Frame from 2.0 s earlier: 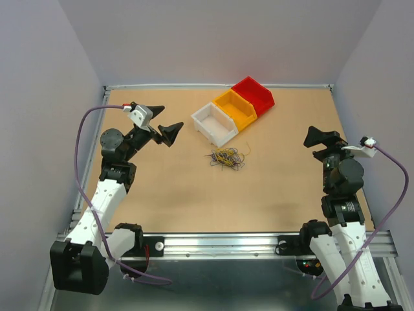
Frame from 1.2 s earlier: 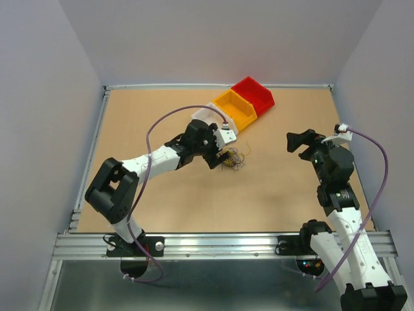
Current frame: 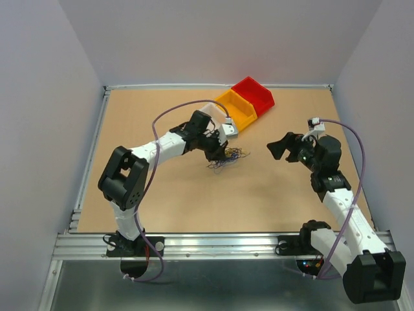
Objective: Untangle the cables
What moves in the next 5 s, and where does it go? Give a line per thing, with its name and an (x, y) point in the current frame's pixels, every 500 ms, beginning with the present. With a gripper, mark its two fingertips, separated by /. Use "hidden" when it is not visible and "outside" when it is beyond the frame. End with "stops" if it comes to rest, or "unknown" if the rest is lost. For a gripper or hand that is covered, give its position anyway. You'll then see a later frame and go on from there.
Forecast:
tangled cable bundle: (226, 158) (223, 148) (221, 137) (220, 135) (217, 126) (254, 146) (276, 167) (221, 166) (226, 166) (232, 155) (233, 149)
blue cable: (226, 161) (224, 151) (222, 139) (222, 136) (231, 127) (267, 142) (274, 156) (229, 158) (232, 159) (235, 144) (248, 107)
dark brown cable: (226, 158) (224, 148) (222, 137) (222, 134) (227, 125) (263, 142) (273, 158) (227, 158) (230, 158) (235, 142) (252, 108)
robot's left gripper: (226, 159)/(226, 159) (224, 152)/(224, 152) (221, 139)/(221, 139) (220, 139)/(220, 140) (206, 124)/(207, 126) (186, 114)/(195, 119) (203, 123)/(215, 138) (215, 135)/(223, 151) (230, 150)/(235, 164) (235, 146)/(235, 146) (237, 138)/(238, 139)
robot's right gripper: (267, 144)/(282, 143) (242, 150)/(251, 144) (223, 146)/(231, 140) (227, 138)/(227, 138) (258, 125)/(258, 125) (296, 133)/(296, 133) (259, 143)/(259, 143) (239, 145)/(239, 145) (236, 138)/(236, 138) (239, 123)/(239, 123) (247, 69)/(247, 69)

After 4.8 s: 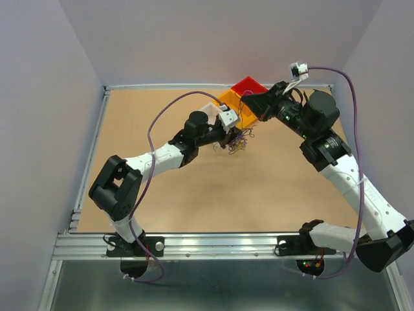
tangled cable bundle: (237, 141) (226, 165) stops
blue cable: (241, 124) (264, 73) (246, 111) (233, 142) (230, 155) (230, 157) (230, 159) (230, 161) (229, 164) (235, 173) (238, 182)
dark brown cable: (241, 123) (273, 79) (248, 116) (228, 144) (219, 154) (217, 155) (215, 155) (211, 155) (208, 155) (206, 154) (205, 153)
robot's left gripper: (241, 132)/(241, 133) (228, 149)/(229, 150) (210, 126)/(217, 135) (203, 125)/(212, 139) (210, 133)/(216, 148) (222, 139)/(226, 152) (226, 142)/(226, 142) (225, 142)/(225, 142) (216, 136)/(216, 136) (212, 134)/(212, 134) (212, 139)/(212, 139)
robot's right gripper: (241, 95)/(241, 95) (296, 44)/(296, 44) (276, 80)/(276, 80) (241, 123)/(241, 123) (238, 133)/(238, 133) (233, 133)/(233, 133) (229, 140)/(229, 140) (227, 152)/(235, 145) (225, 153)/(237, 144) (240, 151)/(257, 150) (246, 166)/(262, 166)

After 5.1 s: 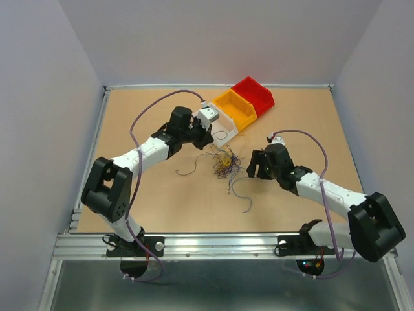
blue cable: (239, 184) (244, 186) (249, 146) (256, 92) (254, 87) (253, 91) (250, 87) (248, 73) (248, 83) (250, 90) (252, 98)
robot's left gripper: (214, 140)/(214, 140) (220, 146)/(220, 146) stops
robot's right gripper: (248, 169)/(263, 170) (254, 176)/(256, 176) (262, 136)/(262, 136) (276, 67)/(276, 67) (274, 62)/(274, 62) (262, 76)/(262, 76) (261, 68)/(261, 68) (261, 58)/(261, 58) (260, 64)/(260, 64) (260, 84)/(260, 84) (257, 100)/(257, 100)

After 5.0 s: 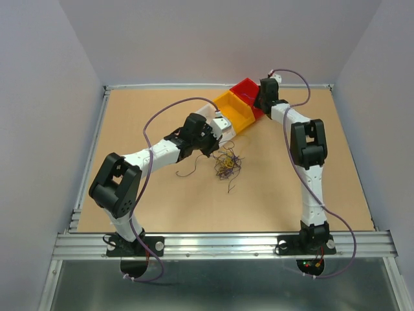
blue cable: (252, 98) (256, 107) (257, 110) (257, 110) hidden hidden hidden (260, 102) stops
dark brown cable: (205, 156) (205, 156) (205, 156) (205, 156) (205, 156) (205, 156) (206, 154) (216, 143) (214, 107) (212, 73) (213, 95)
white bin: (213, 125) (213, 128) (213, 129) (213, 129) (211, 122) (210, 115) stops
yellow bin: (233, 111) (236, 119) (236, 121) (236, 121) (236, 115) (235, 111) stops
red bin: (252, 98) (258, 109) (259, 111) (259, 111) (261, 109) stops
robot's left gripper: (219, 148)/(219, 148) (220, 148)/(220, 148) (220, 144)/(220, 144) (220, 144)/(220, 144) (220, 144)/(220, 144) (219, 144)/(219, 144) (218, 141)/(218, 141) (220, 117)/(220, 117) (214, 57)/(214, 57) (205, 49)/(205, 49) (207, 78)/(207, 78)
robot's right gripper: (258, 102)/(258, 102) (262, 114)/(264, 114) (256, 99)/(272, 103) (245, 108)/(259, 109) (245, 117)/(252, 117) (244, 109)/(255, 109) (243, 103)/(260, 101) (224, 140)/(232, 130) (209, 143)/(216, 134) (226, 116)/(240, 114) (239, 112)/(255, 112)

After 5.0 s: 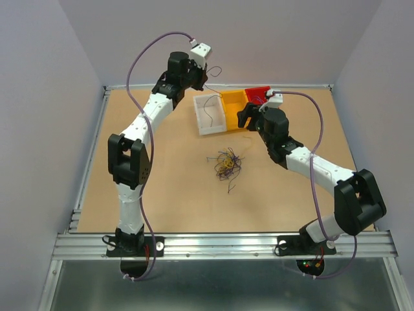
blue cable: (260, 102) (260, 102) (260, 102) (262, 103) (264, 103) (267, 104) (271, 102) stops
dark brown cable: (213, 95) (209, 103) (210, 111) hidden hidden hidden hidden (221, 115) stops
white bin: (210, 114) (210, 114) (210, 114) (212, 114) (214, 113) (217, 113) (222, 113) stops
yellow bin: (235, 110) (235, 110) (235, 110) (238, 110) (241, 109) (244, 108) (248, 108) stops
red bin: (262, 106) (262, 106) (262, 106) (264, 106) (267, 105) (270, 104) (274, 103) stops
robot's left gripper: (207, 78)/(207, 78) (202, 93)/(202, 93) (206, 102)/(207, 102) (200, 111)/(211, 118) (188, 99)/(203, 106) (209, 100)/(221, 107) (212, 95)/(225, 103) (209, 79)/(227, 88) (211, 98)/(227, 108) (201, 97)/(220, 107) (200, 123)/(216, 136)
robot's right gripper: (239, 112)/(255, 112) (240, 111)/(256, 112) (241, 111)/(256, 112) (236, 118)/(256, 120) (229, 123)/(249, 125) (239, 119)/(259, 123) (250, 117)/(270, 123) (250, 115)/(272, 121) (256, 117)/(278, 123) (260, 119)/(282, 124) (240, 136)/(253, 133)

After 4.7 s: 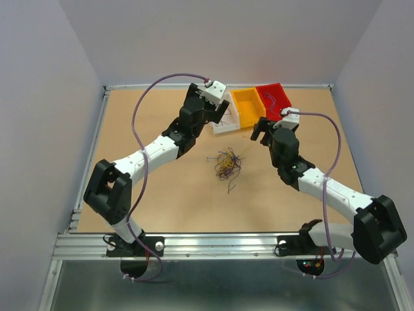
tangled cable bundle: (227, 165) (227, 165) (227, 165) (228, 162) (229, 172) (228, 175) (226, 174) (222, 167) (216, 156) (215, 165) (181, 134)
robot's left gripper: (200, 94)/(219, 105) (195, 126)/(212, 140) (185, 123)/(203, 136) (189, 127)/(206, 141) (202, 136)/(214, 155) (214, 145)/(221, 166) (222, 146)/(227, 164) (234, 146)/(234, 146) (223, 132)/(223, 132) (219, 133)/(219, 133) (144, 103)/(144, 103)
robot's right gripper: (256, 123)/(276, 126) (232, 144)/(242, 140) (226, 149)/(231, 147) (226, 147)/(226, 147) (229, 143)/(229, 143) (226, 143)/(226, 143) (224, 141)/(224, 141) (223, 138)/(224, 138) (221, 145)/(228, 136) (214, 150)/(214, 150) (240, 132)/(240, 132)

